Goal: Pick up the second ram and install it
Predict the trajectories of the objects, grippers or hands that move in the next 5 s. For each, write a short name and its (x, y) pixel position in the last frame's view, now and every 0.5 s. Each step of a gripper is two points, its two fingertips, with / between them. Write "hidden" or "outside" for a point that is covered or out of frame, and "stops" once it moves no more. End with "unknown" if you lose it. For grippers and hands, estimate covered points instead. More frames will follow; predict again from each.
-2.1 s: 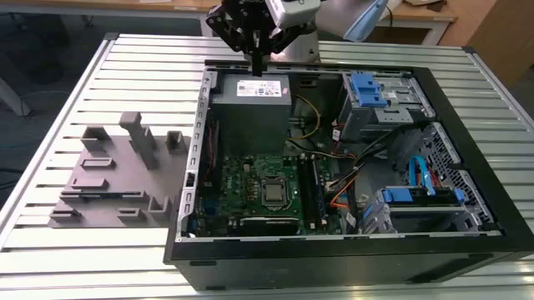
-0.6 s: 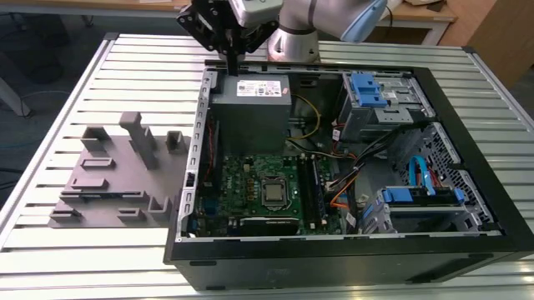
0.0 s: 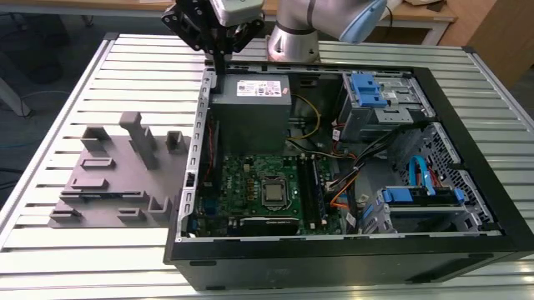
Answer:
gripper: (222, 73)/(222, 73) (215, 73)/(215, 73) (210, 73)/(210, 73) (202, 73)/(202, 73) (192, 73)/(192, 73) (180, 73)/(180, 73) (171, 73)/(171, 73) (163, 73)/(163, 73) (153, 73)/(153, 73) (144, 73)/(144, 73) (137, 74)/(137, 74)

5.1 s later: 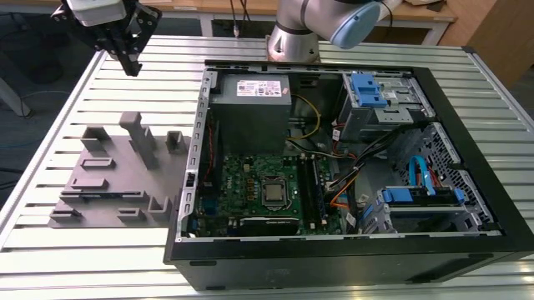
gripper: (135, 74)/(135, 74) (129, 74)/(129, 74) (124, 74)/(124, 74) (117, 74)/(117, 74) (110, 75)/(110, 75) (103, 75)/(103, 75) (97, 76)/(97, 76) (91, 76)/(91, 76) (86, 77)/(86, 77) (80, 79)/(80, 79) (77, 85)/(77, 85)

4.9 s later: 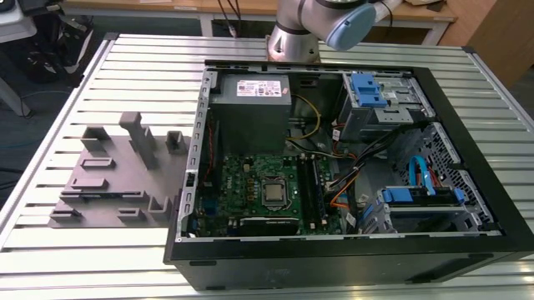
gripper: (78, 84)/(78, 84) (76, 92)/(76, 92) (77, 100)/(77, 100) (80, 105)/(80, 105) (82, 112)/(82, 112) (82, 120)/(82, 120) (79, 132)/(79, 132) (74, 146)/(74, 146) (70, 159)/(70, 159) (66, 170)/(66, 170) (65, 179)/(65, 179)

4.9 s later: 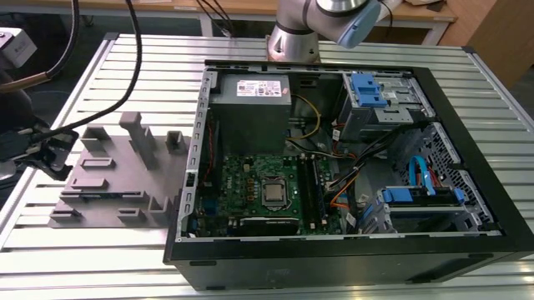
gripper: (65, 177)/(65, 177) (64, 188)/(64, 188) (63, 198)/(63, 198) (62, 211)/(62, 211) (66, 214)/(66, 214) (75, 205)/(75, 205) (82, 196)/(82, 196) (88, 190)/(88, 190) (94, 187)/(94, 187) (100, 189)/(100, 189) (104, 190)/(104, 190)

